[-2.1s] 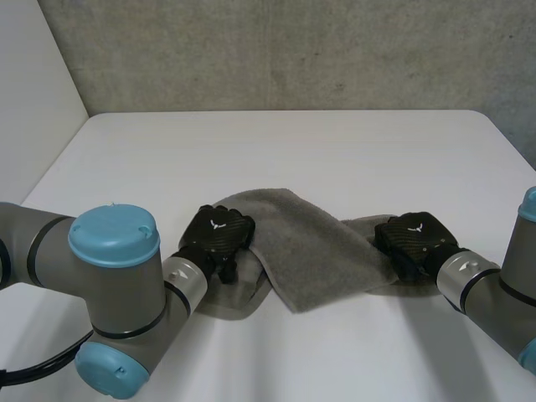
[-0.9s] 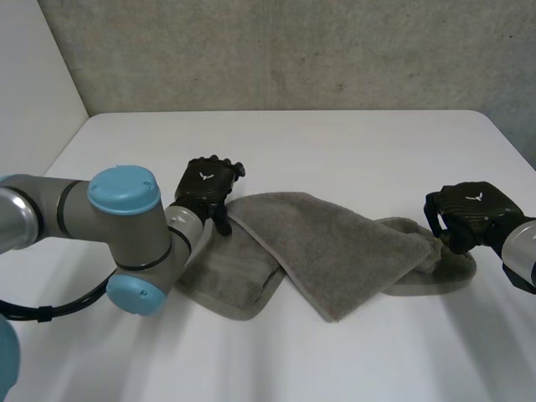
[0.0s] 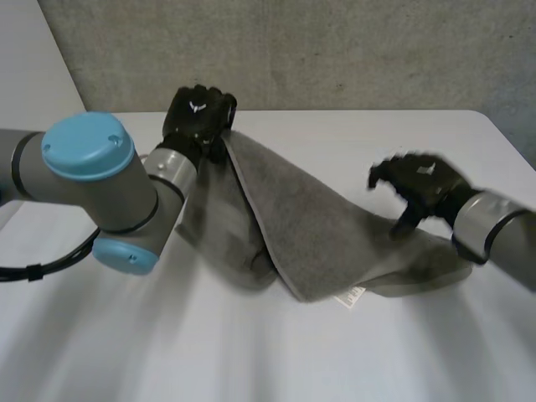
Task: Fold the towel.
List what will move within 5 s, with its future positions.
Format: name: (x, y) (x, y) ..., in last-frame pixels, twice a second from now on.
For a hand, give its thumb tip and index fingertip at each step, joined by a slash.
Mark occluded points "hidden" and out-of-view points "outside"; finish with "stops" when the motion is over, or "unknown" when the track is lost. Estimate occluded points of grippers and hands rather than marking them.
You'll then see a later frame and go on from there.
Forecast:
gray towel: (301, 228) (306, 237) (295, 223) (286, 175) (278, 99) (277, 112) (285, 208) (285, 206) (287, 202) (289, 198) (288, 157)
left robot hand: (219, 159)/(229, 132) (207, 198)/(217, 170) (195, 175)/(204, 149) (161, 99)/(179, 64) (145, 53)/(161, 27) (157, 103)/(173, 83) (184, 213)/(205, 187) (178, 218)/(197, 191) (163, 231)/(181, 203) (149, 244)/(164, 215) (94, 167)/(109, 128)
right robot hand: (394, 235)/(371, 187) (322, 311)/(289, 259) (355, 199)/(337, 168) (433, 160)/(410, 137) (431, 96)/(407, 66) (407, 138)/(378, 107) (392, 276)/(358, 234) (402, 283)/(378, 217) (429, 256)/(409, 210) (455, 229)/(441, 203) (491, 151)/(473, 110)

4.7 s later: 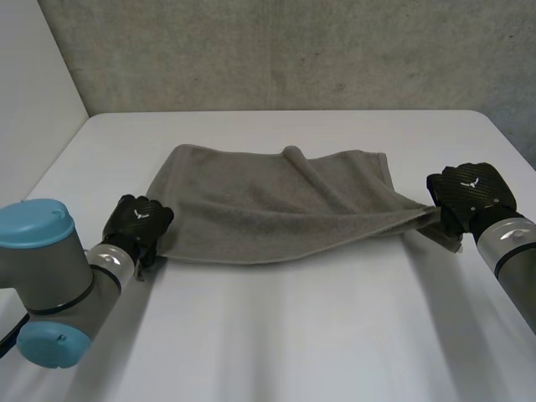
gray towel: (286, 206) (289, 124) (314, 208) (276, 29) (284, 98) (292, 166) (286, 205) (278, 236) (300, 246) (331, 250) (361, 255)
left robot hand: (147, 265)/(163, 235) (59, 102)/(72, 57) (105, 130)/(117, 92) (25, 17)/(40, 0) (41, 78)/(58, 46) (57, 140)/(77, 91) (85, 180)/(105, 122) (116, 215)/(136, 149) (127, 220)/(146, 149) (133, 218)/(150, 143) (139, 216)/(155, 137)
right robot hand: (452, 234)/(436, 206) (518, 96)/(497, 46) (493, 113)/(466, 83) outside outside (505, 172)/(469, 132) (472, 189)/(438, 143) (431, 211)/(399, 156) (453, 206)/(425, 158) (491, 194)/(468, 157) (528, 182)/(511, 155)

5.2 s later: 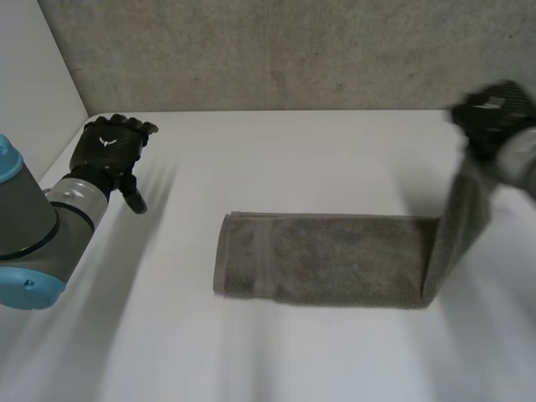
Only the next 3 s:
gray towel: (363, 250) (308, 255) (305, 255) (290, 255) (278, 256) (280, 258) (282, 261)
left robot hand: (141, 211)/(157, 130) (173, 209)/(190, 123) (231, 249)/(255, 170) (194, 234)/(209, 149) (170, 224)/(179, 134) (202, 232)/(212, 142) (233, 240)/(245, 151)
right robot hand: (481, 157)/(461, 134) (243, 272)/(214, 250) (384, 319)/(347, 248) (296, 312)/(262, 271) (235, 298)/(205, 276) (287, 262)/(260, 214) (339, 225)/(315, 152)

